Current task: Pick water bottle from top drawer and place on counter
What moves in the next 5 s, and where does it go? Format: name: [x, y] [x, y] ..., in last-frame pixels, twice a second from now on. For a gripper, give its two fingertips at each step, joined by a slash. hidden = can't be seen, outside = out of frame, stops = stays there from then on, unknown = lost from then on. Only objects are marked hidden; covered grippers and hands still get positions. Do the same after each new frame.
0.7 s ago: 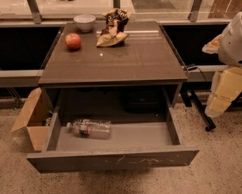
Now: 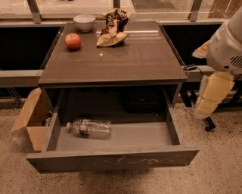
robot gripper: [199, 116]/[193, 55] [179, 121]/[175, 65] [159, 127]/[158, 75] [140, 131]/[141, 83] [124, 133]/[125, 88] [107, 135]/[110, 93] [97, 135]/[101, 94] [89, 135]/[95, 96] [82, 137]/[88, 101] [81, 140]/[87, 105] [81, 138]/[86, 112]

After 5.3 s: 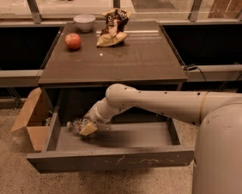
clear plastic water bottle: [90, 127] [89, 123] [89, 116] [96, 108] [93, 104] [98, 91] [103, 78] [111, 65] [126, 53] [132, 49] [136, 47]
robot gripper: [81, 133]/[84, 117] [81, 129]/[83, 114] [81, 122]/[82, 106] [89, 115]/[88, 97] [87, 113]/[85, 93] [91, 99]/[89, 79] [95, 86]/[94, 65] [102, 73]/[102, 52] [115, 58]/[117, 38] [121, 53]/[125, 37] [125, 51]/[130, 36]

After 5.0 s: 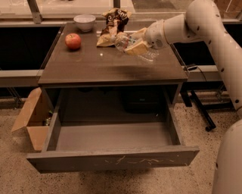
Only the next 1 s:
clear plastic water bottle: [136, 47] [136, 51] [135, 55]
robot gripper: [125, 51]/[130, 36] [126, 54]/[132, 37] [128, 57]/[133, 38]

